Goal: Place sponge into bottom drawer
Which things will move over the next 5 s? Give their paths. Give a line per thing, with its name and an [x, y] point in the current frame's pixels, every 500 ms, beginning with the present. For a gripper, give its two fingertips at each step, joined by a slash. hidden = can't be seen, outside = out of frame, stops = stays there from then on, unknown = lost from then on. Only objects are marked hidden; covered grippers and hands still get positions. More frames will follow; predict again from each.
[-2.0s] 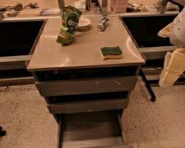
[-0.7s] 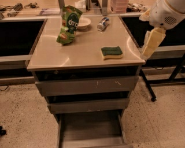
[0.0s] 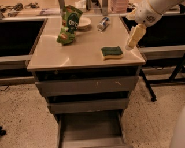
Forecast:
green and yellow sponge: [112, 53] [112, 53] [112, 53] [112, 53] [112, 53] [112, 53] [112, 53] [110, 54] [110, 54] [111, 55] [113, 60]
robot gripper with yellow fingers: [128, 49]/[126, 17] [122, 50]/[122, 21] [118, 53]/[119, 26] [116, 56]/[116, 30] [113, 59]/[113, 34] [113, 61]/[113, 38] [111, 61]/[111, 45] [111, 60]/[111, 47] [111, 60]/[111, 47] [111, 61]/[111, 48] [114, 67]/[113, 52]

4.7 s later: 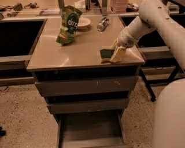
green and yellow sponge: [111, 56] [114, 63] [117, 70] [119, 78] [119, 91] [119, 103] [118, 114] [116, 120] [113, 122] [110, 124] [108, 125]
robot gripper with yellow fingers: [112, 62]/[111, 48] [116, 69]/[114, 54] [120, 77]/[117, 61] [123, 86]/[119, 69] [123, 98]/[119, 82] [123, 111]/[120, 95] [122, 121]/[119, 106] [120, 128]/[117, 113] [116, 129]/[114, 114] [111, 131]/[110, 117] [109, 132]/[108, 119]

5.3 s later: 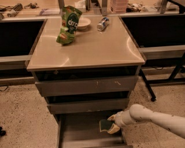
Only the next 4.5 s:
green and yellow sponge: [107, 126] [102, 127] [98, 128] [96, 128] [97, 128] [97, 128] [98, 128] [98, 128] [98, 125] [98, 125]
robot gripper with yellow fingers: [109, 133]/[108, 119] [103, 133]/[102, 121] [99, 133]/[98, 122] [97, 133]/[96, 122] [98, 133]/[97, 122] [98, 134]/[98, 123] [99, 134]/[99, 123] [99, 133]/[99, 123] [99, 132]/[99, 121] [99, 137]/[102, 117]

